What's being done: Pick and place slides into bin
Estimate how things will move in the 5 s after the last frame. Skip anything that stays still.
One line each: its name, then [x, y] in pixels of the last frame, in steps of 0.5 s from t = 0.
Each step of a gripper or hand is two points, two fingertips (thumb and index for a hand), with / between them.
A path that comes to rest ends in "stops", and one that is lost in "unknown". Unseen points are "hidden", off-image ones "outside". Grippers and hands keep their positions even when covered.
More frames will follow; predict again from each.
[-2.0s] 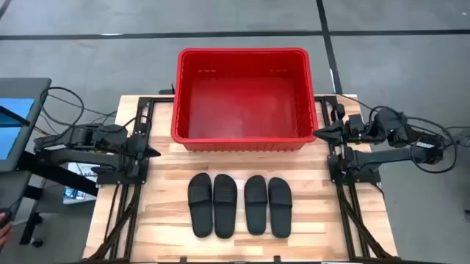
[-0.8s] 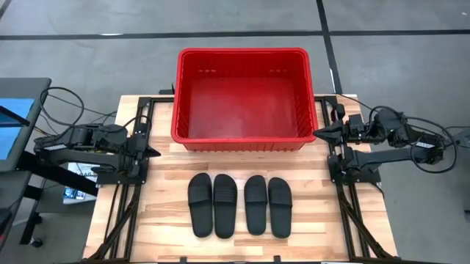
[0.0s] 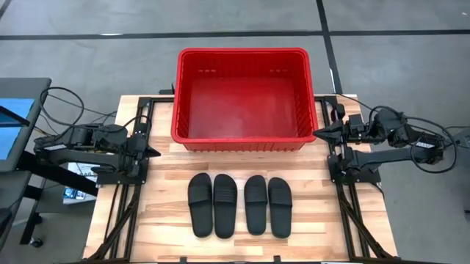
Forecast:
robot's left gripper: [161, 155]/[161, 155] [161, 155]/[161, 155] [174, 143]/[174, 143] [180, 175]/[180, 175] [187, 204]/[187, 204] [199, 212]/[199, 212] [190, 229]/[190, 229] [191, 219]/[191, 219] [200, 221]/[200, 221] [202, 209]/[202, 209] [205, 194]/[205, 194]

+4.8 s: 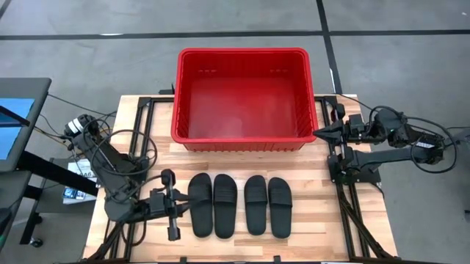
robot's left gripper: [203, 198]/[203, 198] [207, 189]/[207, 189] [201, 194]/[201, 194] [197, 200]/[197, 200] [188, 217]/[188, 217] [188, 220]/[188, 220] stops
robot's right gripper: [312, 133]/[312, 133] [314, 135]/[314, 135] [306, 169]/[306, 169] [282, 196]/[282, 196] [271, 223]/[271, 223] [261, 239]/[260, 231] [260, 238]/[258, 228] [260, 237]/[258, 227] [262, 235]/[260, 227] [262, 236]/[261, 228] [260, 231]/[260, 231]

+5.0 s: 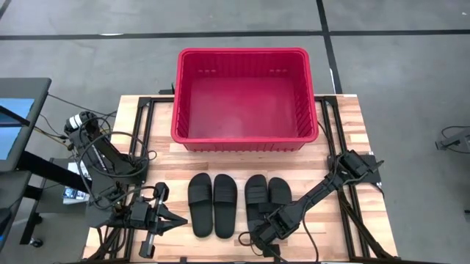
black slide sandal: [257, 204] [263, 204] [264, 204] [252, 203] [256, 198] [255, 186] [256, 175] [255, 176] [251, 176] [247, 168] [245, 163]
robot's left gripper: [187, 223]/[187, 223] [188, 223]/[188, 223] [188, 222]/[188, 222] [199, 206]/[199, 206] [214, 187]/[214, 192] [220, 186]/[220, 196] [213, 170]/[214, 181] [219, 163]/[220, 174] [224, 169]/[225, 180] [228, 148]/[231, 156] [230, 136]/[232, 140]
robot's right gripper: [260, 231]/[260, 231] [267, 225]/[267, 225] [262, 224]/[262, 224] [256, 227]/[256, 227] [262, 223]/[262, 223] [259, 211]/[259, 211] [261, 200]/[261, 200] [260, 203]/[260, 203] [258, 208]/[258, 208] [255, 201]/[255, 201] [254, 198]/[254, 198]

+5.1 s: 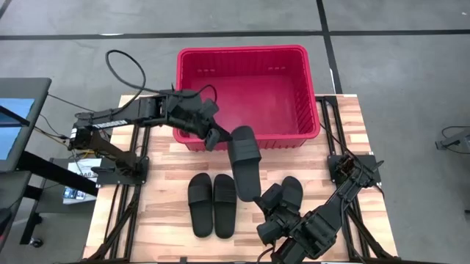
black slide sandal: [245, 163] [244, 163] [244, 163] [243, 163] [243, 163] [245, 165] [242, 167] [225, 152] [207, 127] [208, 112] [208, 100]
robot's left gripper: [229, 135]/[232, 139] [227, 129]/[230, 131] [225, 129]/[228, 131] [235, 134]/[239, 135] [242, 140]/[245, 141] [244, 143]/[244, 144] [243, 145]/[243, 146] [225, 127]/[225, 128] [205, 106]/[205, 107] [202, 100]/[202, 101] [210, 76]/[211, 77]
robot's right gripper: [254, 198]/[254, 198] [255, 199]/[255, 199] [254, 198]/[254, 198] [254, 198]/[254, 198] [255, 198]/[255, 198] [254, 198]/[254, 198] [253, 202]/[251, 197] [256, 203]/[253, 193] [256, 206]/[257, 194] [269, 194]/[271, 184] [287, 177]/[290, 168]

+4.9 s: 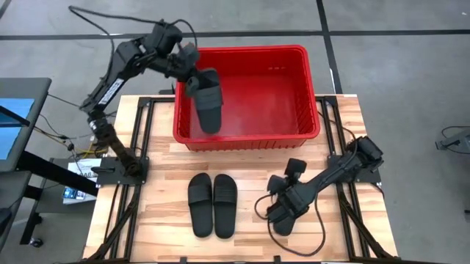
black slide sandal: [208, 100] [209, 99] [211, 98] [211, 101] [211, 106] [212, 107] [213, 108] [214, 109] [211, 116] [211, 111] [211, 111]
robot's left gripper: [209, 80]/[209, 81] [214, 75]/[214, 76] [217, 74]/[218, 75] [215, 86]/[215, 87] [215, 90]/[216, 91] [214, 88]/[215, 89] [217, 92]/[217, 92] [219, 93]/[219, 93] [216, 99]/[217, 100] [215, 95]/[216, 95] [215, 95]/[216, 96]
robot's right gripper: [285, 180]/[288, 171] [293, 171]/[296, 162] [293, 172]/[297, 163] [293, 172]/[297, 163] [294, 172]/[297, 163] [294, 171]/[298, 163] stops

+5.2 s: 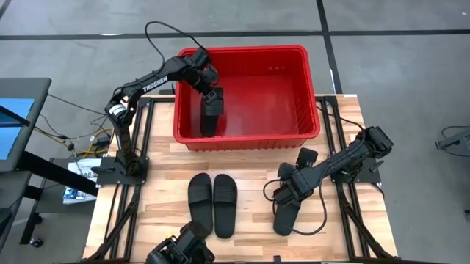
human hand: outside outside outside outside outside [177, 255]/[173, 241] [177, 255]/[172, 239] [177, 254]/[173, 237] [177, 254]/[174, 235] [178, 254]/[173, 232] [183, 253]/[177, 232]
robot's left gripper: [214, 94]/[216, 96] [211, 94]/[215, 99] [209, 93]/[213, 98] [208, 92]/[210, 98] [206, 90]/[209, 96] [205, 88]/[208, 95] [203, 85]/[205, 92] [203, 86]/[206, 93] [202, 83]/[206, 93] [202, 83]/[205, 93] [209, 82]/[211, 93]

